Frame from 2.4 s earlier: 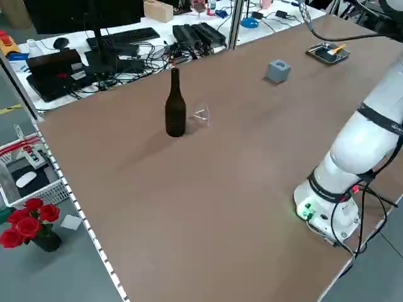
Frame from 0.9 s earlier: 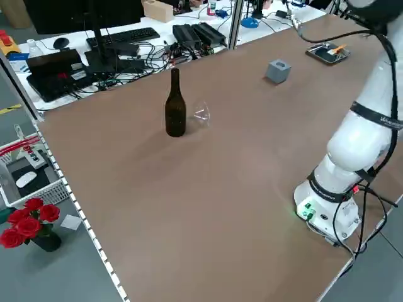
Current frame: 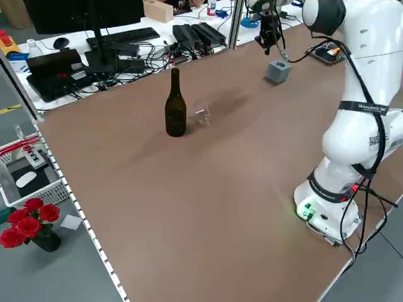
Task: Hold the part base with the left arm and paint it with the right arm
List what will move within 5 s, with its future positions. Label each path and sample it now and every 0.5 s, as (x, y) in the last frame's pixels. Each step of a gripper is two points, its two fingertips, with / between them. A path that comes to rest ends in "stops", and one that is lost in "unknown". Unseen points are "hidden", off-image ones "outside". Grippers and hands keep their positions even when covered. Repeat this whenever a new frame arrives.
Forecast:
left gripper: (267, 54)/(281, 46) (271, 61)/(287, 56) (274, 64)/(290, 60) (275, 66)/(292, 62) (275, 67)/(292, 63) stops
right gripper: outside outside outside (342, 42)/(335, 34) (342, 45)/(336, 38) (343, 50)/(337, 43) (342, 49)/(338, 45) (342, 48)/(338, 45) (341, 47)/(338, 44) (340, 46)/(337, 43) (334, 48)/(331, 45)

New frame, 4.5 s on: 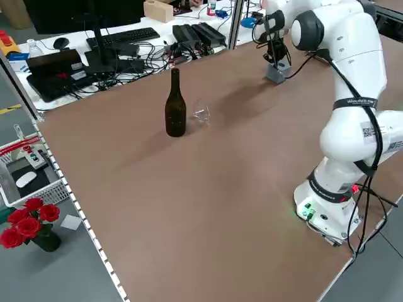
right gripper: (340, 46)/(337, 43) (334, 48)/(331, 45) (328, 50)/(325, 47) (328, 50)/(325, 47) (329, 49)/(326, 46) (329, 48)/(326, 45) (330, 48)/(327, 45) (330, 47)/(327, 43) (328, 44)/(324, 41) (321, 41)/(318, 38) (310, 47)/(307, 43)

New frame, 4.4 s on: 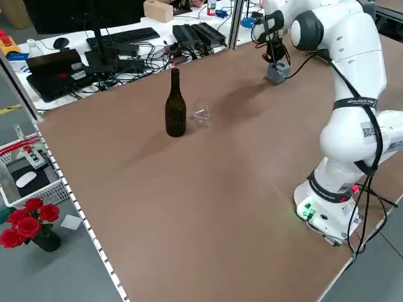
orange-handled paint brush: hidden hidden hidden (285, 59) (288, 65) (290, 72) (290, 73) (290, 72) (291, 64) (289, 56) (286, 48)
right gripper: (323, 40)/(320, 37) (313, 46)/(309, 42) (302, 51)/(299, 48) (292, 56)/(288, 53) (295, 62)/(292, 59) (298, 68)/(295, 65) (298, 69)/(295, 66) (299, 68)/(295, 65) (299, 60)/(296, 57) (297, 52)/(294, 49) (295, 45)/(292, 42)

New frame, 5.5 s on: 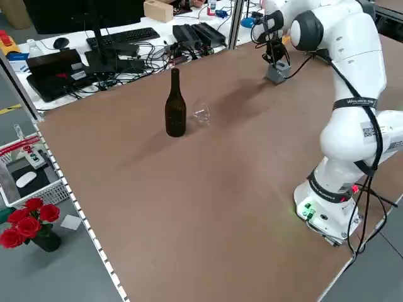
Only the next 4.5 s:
orange-handled paint brush: (283, 40) hidden hidden hidden (336, 48) stops
left gripper: (273, 69)/(290, 65) (272, 64)/(288, 60) (270, 59)/(287, 55) (266, 42)/(280, 36) (260, 22)/(272, 14) outside outside outside outside outside
right gripper: (292, 37)/(289, 34) (308, 38)/(305, 35) (325, 38)/(322, 35) (334, 41)/(330, 38) (342, 44)/(337, 41) outside outside outside outside outside

